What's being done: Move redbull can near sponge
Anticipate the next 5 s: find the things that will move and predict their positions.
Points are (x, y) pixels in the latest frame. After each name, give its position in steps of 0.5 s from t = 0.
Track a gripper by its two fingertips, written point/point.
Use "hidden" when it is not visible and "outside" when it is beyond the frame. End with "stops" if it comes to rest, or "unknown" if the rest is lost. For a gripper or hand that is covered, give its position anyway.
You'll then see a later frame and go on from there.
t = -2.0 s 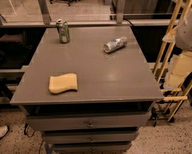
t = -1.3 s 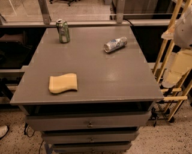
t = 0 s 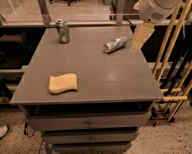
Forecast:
silver Red Bull can: (116, 45) (116, 45) (116, 45) (116, 45) (116, 45) (116, 45) (116, 45) (115, 45) (114, 45) (113, 46) (111, 43)
robot gripper: (134, 52)/(134, 8) (130, 52)/(132, 10) (127, 54)/(129, 15) (125, 55)/(126, 20) (122, 57)/(123, 25) (116, 57)/(119, 30) (116, 57)/(118, 30) (115, 56)/(117, 32) (114, 53)/(116, 38) (113, 51)/(115, 42) (112, 49)/(113, 40)

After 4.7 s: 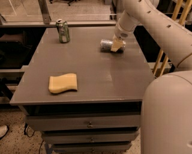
silver Red Bull can: (113, 45) (110, 42) (105, 46) (100, 52) (94, 58) (87, 63) (81, 66) (77, 68) stops
robot gripper: (113, 51)/(115, 42) (111, 48)/(112, 39) (106, 52)/(108, 42) (101, 58)/(102, 48) (96, 64)/(97, 54) (89, 69)/(90, 58) (84, 72)/(84, 61) (81, 74)/(80, 63) (80, 74)/(80, 63) (80, 75)/(79, 64) (81, 78)/(79, 59)

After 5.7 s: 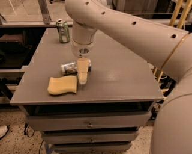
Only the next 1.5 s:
robot gripper: (83, 83)/(79, 50) (88, 83)/(83, 49) (98, 83)/(94, 48) (107, 84)/(103, 48)

